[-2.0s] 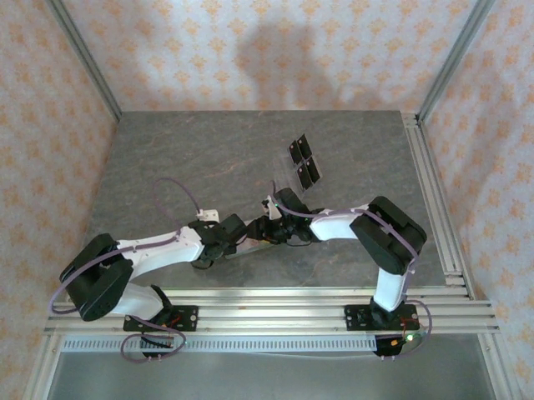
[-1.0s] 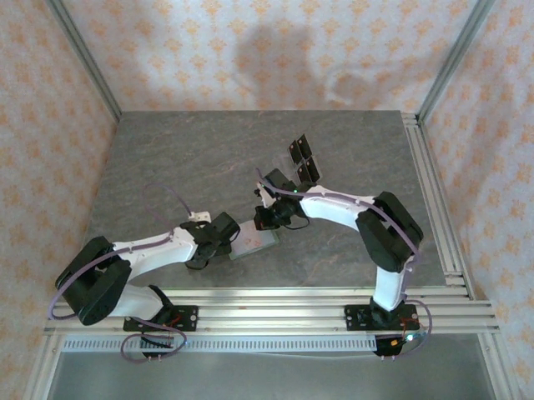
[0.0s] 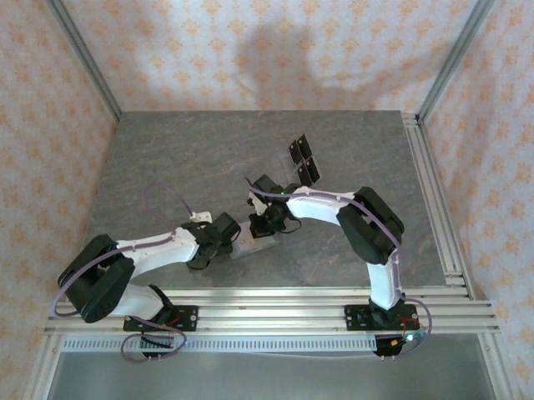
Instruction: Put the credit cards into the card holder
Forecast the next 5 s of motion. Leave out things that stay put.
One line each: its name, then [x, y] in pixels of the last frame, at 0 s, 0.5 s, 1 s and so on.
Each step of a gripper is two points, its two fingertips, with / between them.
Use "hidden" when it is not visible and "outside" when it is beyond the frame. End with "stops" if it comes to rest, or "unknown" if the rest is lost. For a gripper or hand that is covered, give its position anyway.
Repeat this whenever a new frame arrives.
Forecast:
robot's left gripper: [191, 248]/[221, 242] [188, 249]/[218, 243] [190, 248]/[219, 242] [190, 243]/[219, 241] [184, 243]/[214, 236] [183, 249]/[212, 242] [192, 246]/[221, 238] [217, 236]/[243, 227] [221, 235]/[246, 225] [222, 234]/[247, 224] [231, 225]/[255, 215]
robot's right gripper: [255, 236]/[255, 236] [250, 238]/[250, 238] [248, 238]/[249, 238] [260, 237]/[261, 237] [249, 227]/[250, 227] [248, 235]/[248, 235] [247, 227]/[253, 226] [269, 237]/[275, 237] stops

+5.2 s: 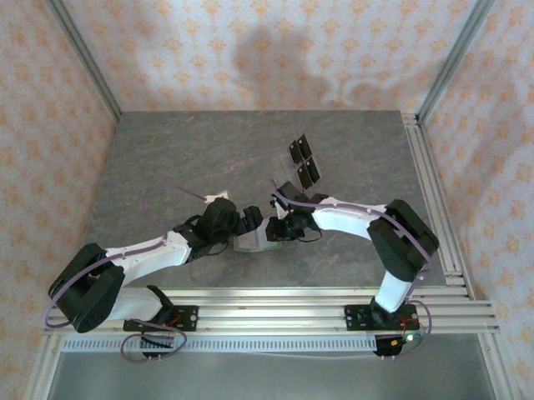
green card holder: [258, 235] [264, 235] [268, 235] stops
robot's left gripper: [234, 223]/[258, 214] [241, 220]/[265, 210] [270, 219]/[295, 212] [285, 228]/[310, 222] [289, 219]/[315, 214] [276, 197]/[302, 191] [219, 188]/[247, 180] [208, 225]/[237, 222] [230, 240]/[259, 243] stops
robot's right gripper: [270, 237]/[275, 237] [281, 223]/[291, 222] [303, 224]/[313, 225] [318, 226]/[328, 228] [322, 220]/[331, 223] [292, 230]/[299, 231] [267, 238]/[272, 238] [275, 239]/[277, 239] stops

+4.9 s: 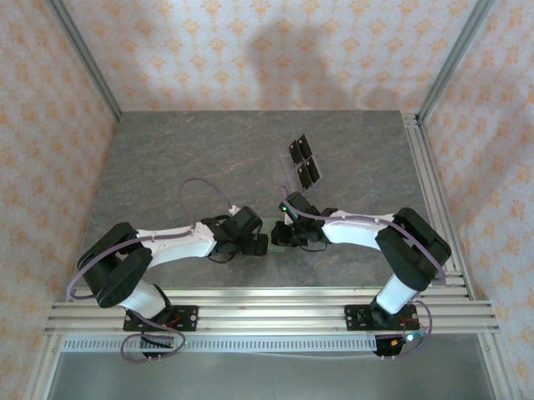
robot's right gripper: [274, 240]/[276, 240] [283, 216]/[292, 217] [292, 228]/[300, 228] [293, 227]/[296, 227] [293, 228]/[294, 228] [292, 229]/[292, 229] [285, 228]/[285, 228] [277, 227]/[277, 227] [274, 231]/[274, 231] stops

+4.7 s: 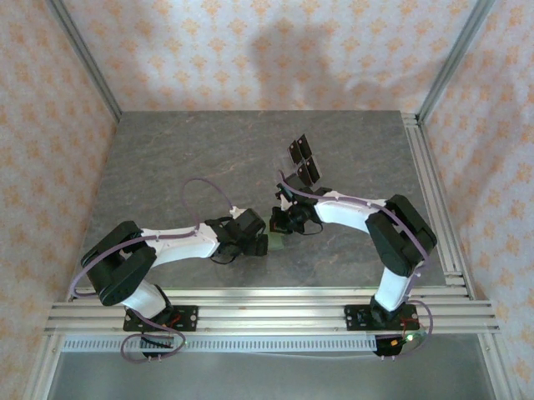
robot's left gripper: [232, 242]/[261, 244] [232, 242]/[261, 244] [232, 242]/[261, 244] [233, 242]/[261, 244] [233, 242]/[261, 244] [233, 242]/[261, 244] [232, 242]/[261, 244] [229, 237]/[258, 240] [199, 198]/[232, 195] [146, 172]/[182, 165] [144, 193]/[175, 187]
robot's right gripper: [272, 230]/[272, 230] [273, 228]/[273, 228] [272, 228]/[272, 228] [271, 228]/[271, 228] [270, 229]/[270, 229] [271, 231]/[271, 231] [263, 228]/[270, 228] [254, 215]/[268, 216] [279, 167]/[301, 174] [365, 147]/[395, 162] [388, 165]/[416, 180]

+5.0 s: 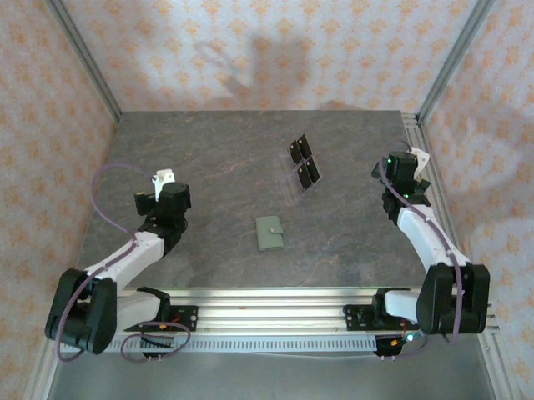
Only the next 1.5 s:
robot's left gripper: [143, 192]/[175, 187] [153, 189]/[182, 184] [157, 187]/[187, 183] [158, 187]/[187, 183]
robot's right gripper: [388, 165]/[416, 180] [371, 182]/[398, 193] [363, 180]/[390, 187] [359, 181]/[386, 187]

